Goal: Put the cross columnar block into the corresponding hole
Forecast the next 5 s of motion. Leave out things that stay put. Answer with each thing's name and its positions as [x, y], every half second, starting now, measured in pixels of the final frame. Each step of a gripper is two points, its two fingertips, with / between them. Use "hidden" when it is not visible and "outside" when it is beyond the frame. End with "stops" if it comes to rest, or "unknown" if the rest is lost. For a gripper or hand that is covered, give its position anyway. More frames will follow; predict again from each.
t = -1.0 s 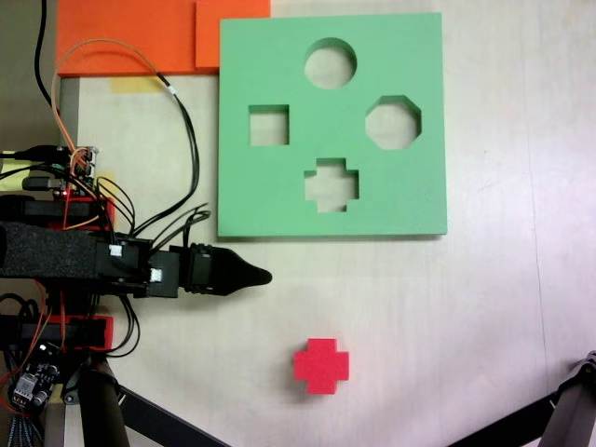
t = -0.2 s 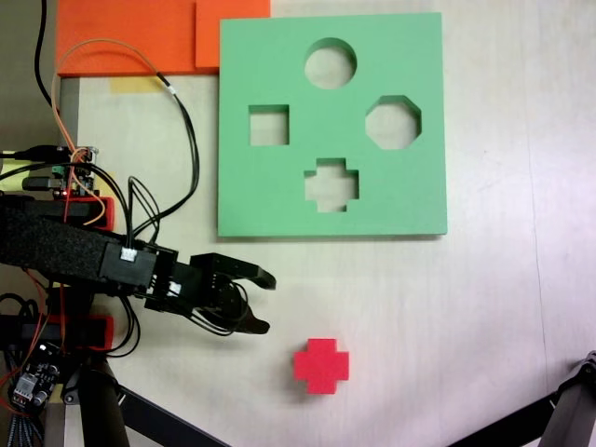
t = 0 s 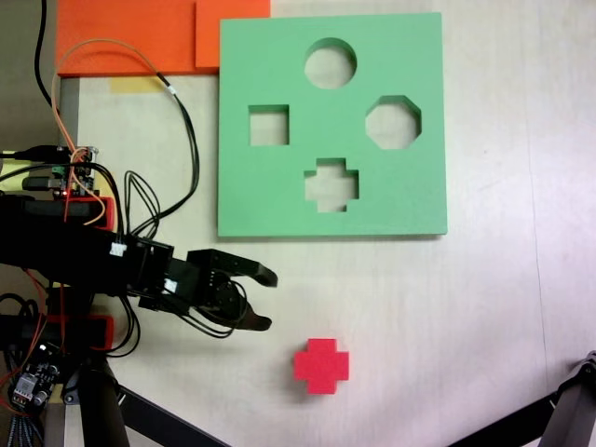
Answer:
red cross-shaped block: [321, 366] [321, 366] [321, 366] [321, 366] [321, 366] [324, 366] [316, 367] [321, 274] [326, 181] stops
gripper: [273, 323]/[276, 298] [290, 383]/[295, 322] [314, 402]/[317, 340] [321, 402]/[320, 341] [324, 406]/[321, 345] [319, 408]/[318, 352] [307, 398]/[306, 347] [318, 304]/[317, 253] [319, 211]/[313, 161] [324, 209]/[317, 160] [324, 208]/[322, 161]

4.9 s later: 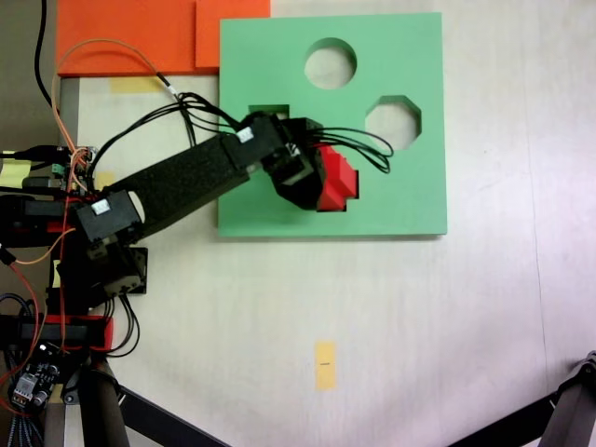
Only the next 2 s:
gripper: [322, 208]/[319, 160] [326, 214]/[321, 158] [310, 201]/[280, 189] [305, 271]/[279, 272] [278, 273]/[258, 274]

